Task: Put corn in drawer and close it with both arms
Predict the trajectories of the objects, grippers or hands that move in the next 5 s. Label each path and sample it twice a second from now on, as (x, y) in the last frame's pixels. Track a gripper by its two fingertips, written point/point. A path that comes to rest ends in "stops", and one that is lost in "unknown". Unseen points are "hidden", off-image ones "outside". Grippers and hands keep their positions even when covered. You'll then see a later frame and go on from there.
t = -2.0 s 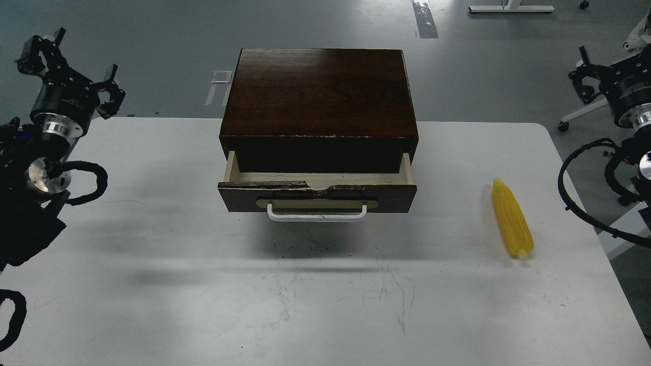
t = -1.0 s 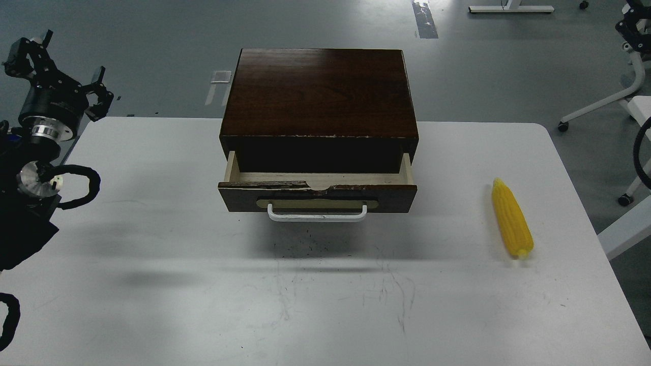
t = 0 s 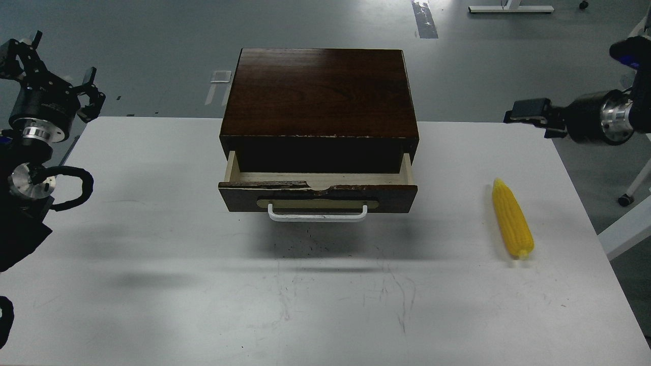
yellow corn cob: (512, 219) (512, 219) (506, 219) (470, 143) (398, 14) (320, 115) (307, 154) (306, 157) (312, 166) (309, 155) (309, 156)
robot's left gripper: (31, 34)/(84, 65) (40, 37)/(90, 68) (37, 49)/(87, 79) (26, 47)/(77, 78) (17, 45)/(68, 78) outside/(44, 71) outside/(40, 72) outside/(40, 72) outside/(15, 35) outside outside/(299, 12)
robot's right gripper: (508, 114)/(545, 129) (498, 195)/(529, 203) (495, 209)/(509, 212) (518, 117)/(520, 118) outside (318, 112)/(318, 110) (307, 162)/(308, 151) (306, 173)/(309, 144) (297, 125)/(317, 81) outside outside/(558, 16)

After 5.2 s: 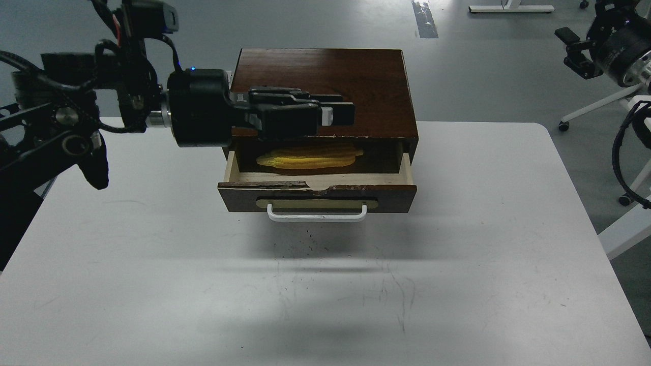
wooden drawer with white handle: (317, 183) (317, 183) (317, 183) (317, 183) (317, 183) (317, 173) (317, 162) (317, 155) stops
robot's left gripper: (350, 105)/(350, 105) (361, 198)/(361, 198) (327, 240)/(327, 240) (330, 230)/(330, 230) (323, 225)/(323, 225) (311, 205)/(311, 205) (298, 191)/(298, 191) (291, 176)/(291, 176) (291, 174)/(291, 174) (313, 186)/(313, 186) outside/(267, 14)
robot's right gripper: outside/(562, 27) (603, 23)/(562, 67) (646, 32)/(586, 61) (639, 49)/(582, 77) (647, 52)/(589, 80) (650, 50)/(592, 78) (650, 50)/(592, 77) outside/(595, 77) outside/(598, 77) outside/(602, 82) outside

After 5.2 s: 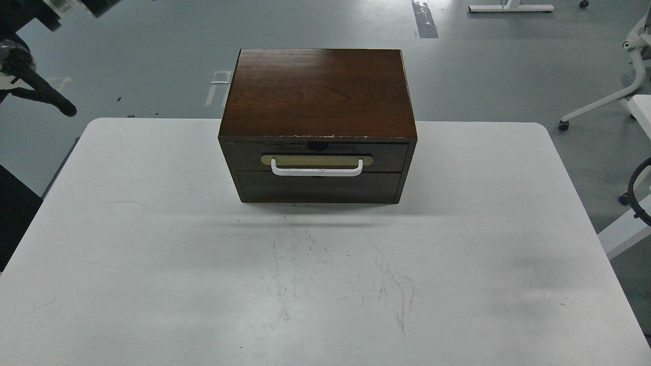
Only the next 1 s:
robot's left gripper: outside outside outside/(19, 24)
robot's right gripper: outside outside outside/(638, 31)

